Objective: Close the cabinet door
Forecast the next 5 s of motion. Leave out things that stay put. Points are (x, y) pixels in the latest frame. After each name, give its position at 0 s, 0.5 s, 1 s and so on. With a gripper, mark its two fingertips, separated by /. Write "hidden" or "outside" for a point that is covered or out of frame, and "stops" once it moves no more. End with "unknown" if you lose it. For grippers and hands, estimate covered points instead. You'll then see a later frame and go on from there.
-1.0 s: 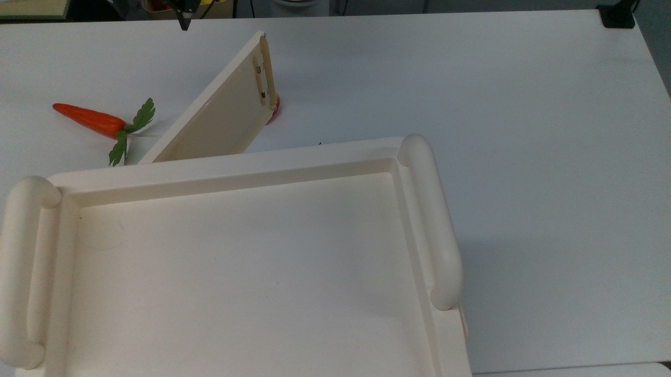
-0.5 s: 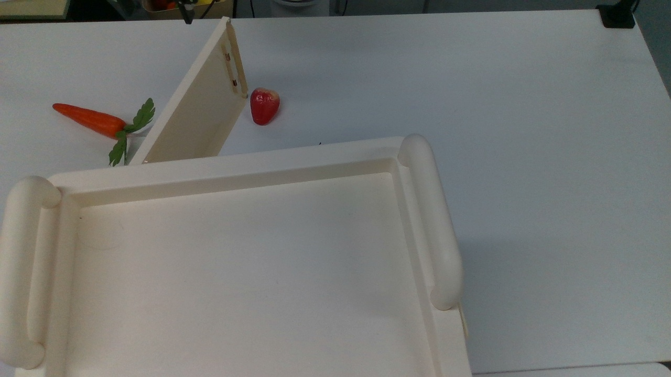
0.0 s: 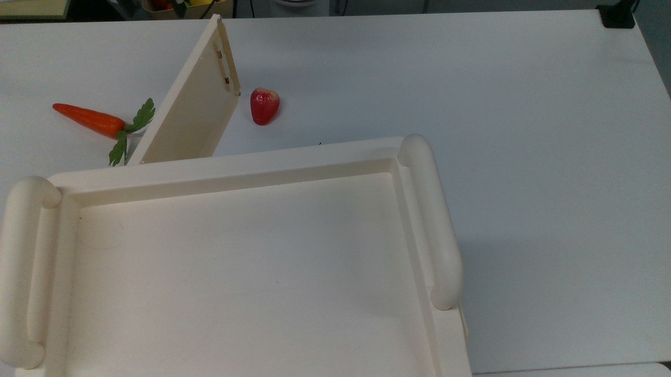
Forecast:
cream cabinet door: (191, 112) (186, 111) (182, 110) (206, 117) (236, 136) (262, 164) hidden hidden hidden hidden hidden
gripper: (135, 15)/(183, 16) (166, 25)/(171, 24) (163, 49)/(164, 49) (189, 109)/(190, 109) (232, 130)/(233, 130) (287, 178)/(289, 177) (304, 199)/(306, 199) (307, 214)/(309, 213) (314, 213)/(315, 213) (258, 153)/(259, 153) (207, 59)/(227, 60)

